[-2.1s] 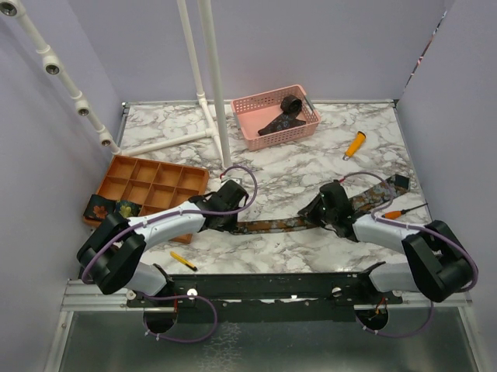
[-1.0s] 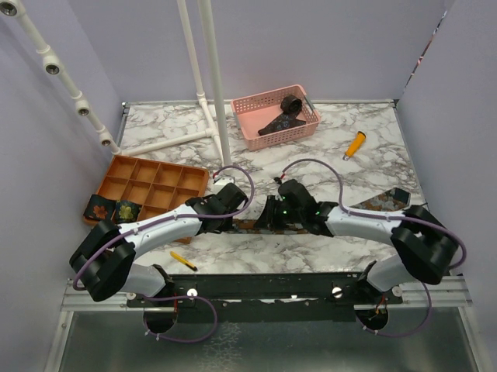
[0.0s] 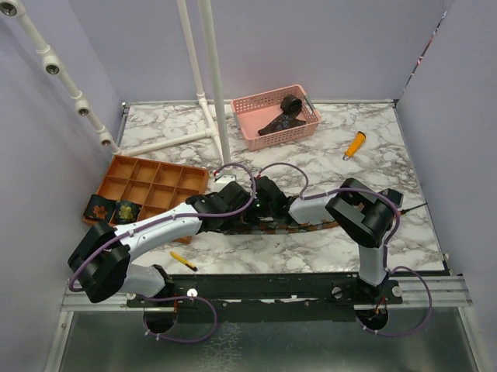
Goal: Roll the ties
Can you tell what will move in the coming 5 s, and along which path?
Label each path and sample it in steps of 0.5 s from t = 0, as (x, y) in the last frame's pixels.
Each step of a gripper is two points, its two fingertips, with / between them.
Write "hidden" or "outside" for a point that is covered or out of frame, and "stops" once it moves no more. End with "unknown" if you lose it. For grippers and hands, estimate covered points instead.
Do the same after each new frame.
robot's left gripper: (225, 222)/(225, 222) (237, 222)/(237, 222) (235, 225)/(235, 225) (238, 231)/(238, 231) (239, 231)/(251, 234) (233, 224)/(259, 228) (207, 223)/(230, 220) (215, 227)/(236, 224) (222, 229)/(242, 228) (220, 227)/(229, 224) (228, 244)/(228, 244)
robot's right gripper: (228, 224)/(229, 224) (226, 227)/(227, 227) (235, 227)/(236, 227) (254, 219)/(257, 220) (275, 229)/(280, 231) (267, 227)/(278, 230) (241, 225)/(252, 225) (249, 231)/(255, 231) (252, 232)/(257, 232) (253, 229)/(262, 229) (234, 204)/(239, 204)

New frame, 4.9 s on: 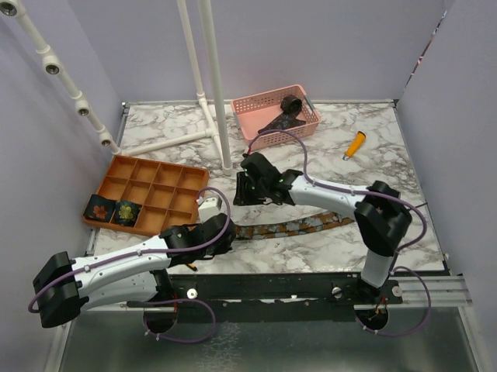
robot's left gripper: (229, 241)/(229, 241) (229, 248)/(229, 248) (237, 245)/(237, 245) (241, 242)/(241, 242) (238, 238)/(238, 238) (242, 244)/(242, 244) (235, 218)/(235, 218) (222, 222)/(229, 220) (217, 229)/(235, 225) (225, 231)/(241, 227) (232, 230)/(243, 228)
robot's right gripper: (235, 203)/(242, 202) (235, 213)/(236, 212) (237, 223)/(238, 223) (238, 226)/(238, 226) (238, 228)/(238, 228) (246, 216)/(246, 216) (253, 213)/(256, 213) (248, 225)/(250, 225) (251, 232)/(254, 232) (254, 235)/(257, 235) (254, 235)/(257, 235)

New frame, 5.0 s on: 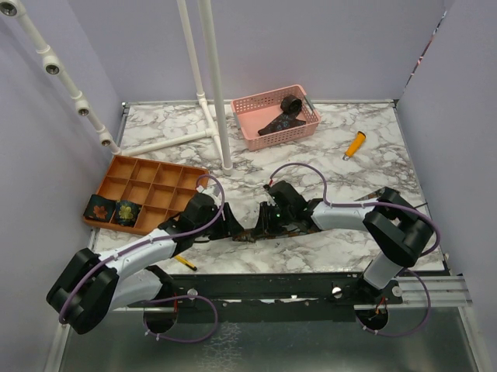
orange and grey floral tie: (326, 219) (326, 219) (321, 218) (305, 214) stops
robot's left gripper: (232, 231)/(243, 228) (236, 234)/(244, 233) (234, 227)/(235, 227) (210, 215)/(211, 215) (218, 214)/(219, 214) (232, 215)/(236, 216) (236, 212)/(255, 216) (224, 201)/(250, 202) (209, 203)/(230, 197) (215, 205)/(235, 201) (218, 211)/(237, 207)
robot's right gripper: (254, 235)/(257, 235) (253, 235)/(256, 235) (260, 232)/(263, 232) (271, 230)/(274, 230) (278, 236)/(280, 236) (284, 240)/(286, 240) (287, 242)/(290, 242) (274, 234)/(281, 234) (243, 216)/(250, 216) (243, 217)/(250, 217) (251, 218)/(257, 218)

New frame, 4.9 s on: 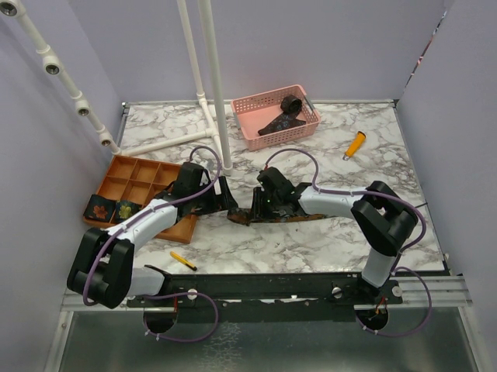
robot's left gripper: (217, 208)/(237, 205) (222, 214)/(240, 211) (228, 213)/(240, 212) (233, 212)/(241, 211) (237, 212)/(240, 212) (229, 208)/(230, 208) (225, 206)/(227, 207) (241, 208)/(242, 209) (243, 206)/(259, 212) (245, 192)/(272, 197) (206, 193)/(231, 191)
robot's right gripper: (250, 218)/(256, 218) (251, 217)/(257, 217) (251, 216)/(256, 217) (251, 216)/(256, 217) (251, 216)/(256, 217) (270, 227)/(275, 227) (280, 238)/(285, 239) (286, 246)/(290, 246) (290, 248)/(296, 249) (283, 237)/(291, 238) (250, 205)/(259, 206)

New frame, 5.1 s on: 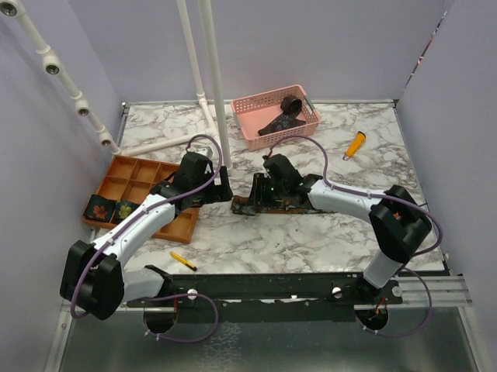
robot's left gripper: (207, 196)/(232, 194) (213, 200)/(236, 198) (221, 201)/(243, 200) (228, 206)/(249, 204) (229, 206)/(250, 205) (231, 205)/(252, 204) (242, 204)/(262, 203) (250, 204)/(267, 203) (258, 204)/(266, 203) (262, 208)/(262, 208) (255, 216)/(256, 216)
robot's right gripper: (247, 204)/(256, 205) (255, 209)/(263, 209) (265, 207)/(273, 208) (267, 209)/(274, 209) (268, 198)/(276, 199) (270, 207)/(277, 208) (275, 209)/(282, 210) (276, 208)/(282, 208) (276, 207)/(282, 208) (283, 207)/(289, 208) (302, 197)/(306, 199)

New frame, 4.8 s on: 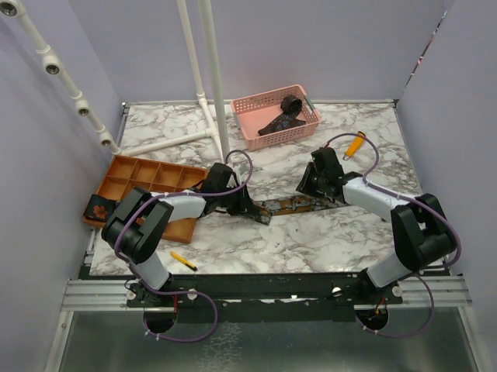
orange and grey floral tie: (304, 204) (298, 211) (296, 221) (296, 228) (298, 229) (298, 229) (298, 231) (295, 237) (288, 236) (283, 231) (291, 223)
robot's left gripper: (257, 213)/(258, 213) (252, 216)/(253, 216) (251, 214)/(252, 213) (249, 230)/(249, 230) (250, 234)/(251, 233) (250, 230)/(251, 230) (246, 226)/(247, 225) (240, 216)/(241, 216) (227, 216)/(228, 216) (222, 216)/(223, 216) (219, 217)/(220, 217)
robot's right gripper: (297, 189)/(302, 191) (303, 204)/(307, 206) (303, 215)/(306, 217) (297, 215)/(302, 216) (273, 226)/(278, 226) (273, 228)/(277, 227) (271, 228)/(274, 227) (267, 227)/(271, 226) (278, 235)/(284, 235) (286, 249)/(291, 250) (292, 227)/(297, 228)

